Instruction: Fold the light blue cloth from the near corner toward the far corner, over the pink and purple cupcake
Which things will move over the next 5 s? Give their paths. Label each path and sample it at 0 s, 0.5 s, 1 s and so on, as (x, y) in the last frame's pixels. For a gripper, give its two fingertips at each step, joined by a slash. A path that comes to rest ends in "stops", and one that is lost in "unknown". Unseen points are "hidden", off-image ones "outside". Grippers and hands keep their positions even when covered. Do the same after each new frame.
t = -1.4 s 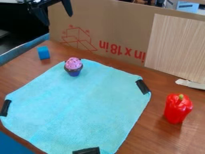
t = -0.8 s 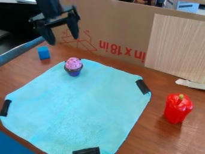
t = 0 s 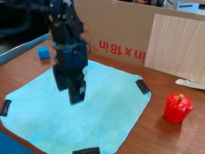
light blue cloth: (76, 106) (76, 106) (76, 106) (75, 105) (75, 104) (74, 104) (73, 97) (71, 89) (70, 80) (68, 77) (67, 76)
black robot gripper: (63, 90)/(77, 103) (57, 114)/(67, 133) (66, 126)/(77, 145) (70, 134)/(78, 148) (73, 143)/(80, 151) (77, 152)/(82, 153) (72, 127)/(76, 128) (65, 94)/(68, 96) (58, 61)/(60, 64) (55, 48)/(57, 50) (56, 47)/(58, 49)

